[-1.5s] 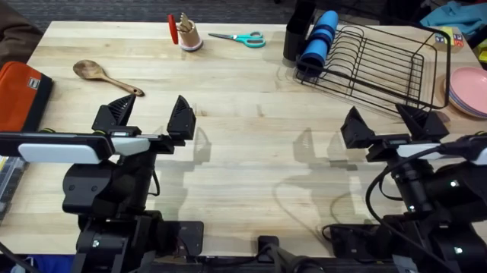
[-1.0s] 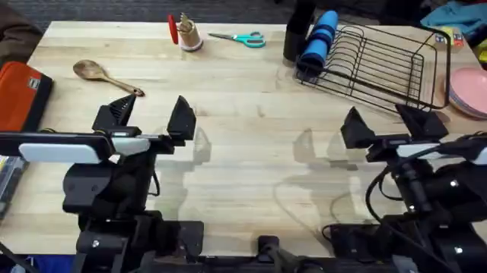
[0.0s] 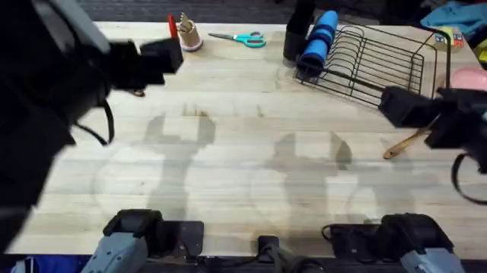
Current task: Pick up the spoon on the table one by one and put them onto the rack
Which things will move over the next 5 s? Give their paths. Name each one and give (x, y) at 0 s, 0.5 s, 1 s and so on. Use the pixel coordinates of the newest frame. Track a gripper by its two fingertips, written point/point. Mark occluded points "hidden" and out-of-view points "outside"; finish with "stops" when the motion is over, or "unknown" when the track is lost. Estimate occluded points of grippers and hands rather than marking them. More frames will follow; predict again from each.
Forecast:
robot's left gripper: (113, 41)/(164, 42) (117, 8)/(170, 9) (117, 13)/(169, 13) (87, 11)/outside (68, 23)/(110, 6) (66, 54)/(102, 36) (88, 71)/(118, 54) (104, 89)/(125, 68) (97, 90)/(116, 68) (82, 85)/(105, 64) (93, 93)/(116, 75)
robot's right gripper: (394, 82)/(444, 86) (402, 46)/(455, 51) (397, 47)/(449, 51) stops

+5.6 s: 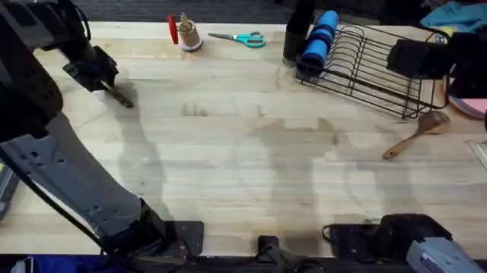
wooden spoon: (104, 84) (105, 83) (92, 40) (138, 8) hidden hidden (253, 2) hidden hidden hidden hidden
robot's left gripper: (104, 84)/(107, 82) (105, 81)/(105, 81) (88, 34)/(88, 34) outside outside outside outside outside outside outside outside

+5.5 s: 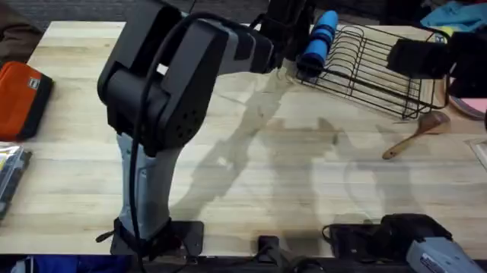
robot's left gripper: (301, 11)/(301, 11) (293, 16)/(307, 17) (276, 14)/(303, 18) (241, 3)/(280, 8) (183, 15)/(229, 20) (161, 34)/(207, 38) stops
robot's right gripper: (397, 47)/(449, 51) (397, 47)/(449, 51) (397, 47)/(449, 51) (397, 47)/(449, 51) (397, 47)/(449, 51) (397, 47)/(449, 51) (402, 74)/(454, 82) (424, 101)/(479, 121) (464, 110)/outside stops

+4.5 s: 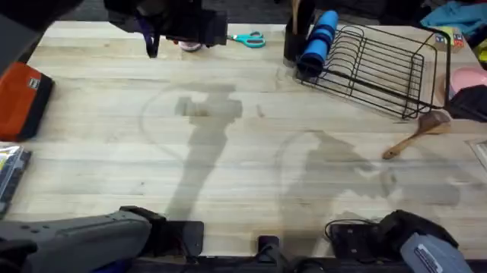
robot's right gripper: (466, 111)/outside (465, 111)/outside (468, 111)/outside (457, 115)/outside (433, 122)/(476, 151) (416, 128)/(455, 153) (409, 122)/(445, 145) (403, 123)/(438, 144) (398, 124)/(432, 144) (397, 127)/(426, 145) (407, 135)/(414, 140)

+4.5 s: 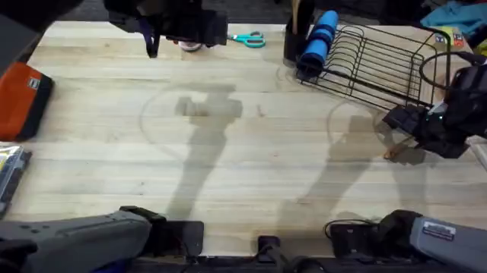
wooden spoon: (419, 134) (416, 135) (417, 135) (429, 130) (454, 123) (465, 127) (481, 114) (477, 75) (438, 19) (370, 8) hidden
robot's right gripper: (397, 127)/(426, 145) (407, 135)/(414, 140) (413, 139)/(413, 139) (428, 132)/(428, 132) (448, 125)/(448, 125) (460, 137)/(460, 137) outside outside outside outside outside

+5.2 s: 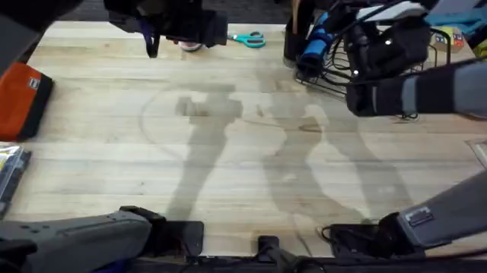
robot's right gripper: outside outside outside outside outside outside outside outside (298, 5)/(298, 5) (288, 7)/(307, 3) (281, 14)/(311, 7)

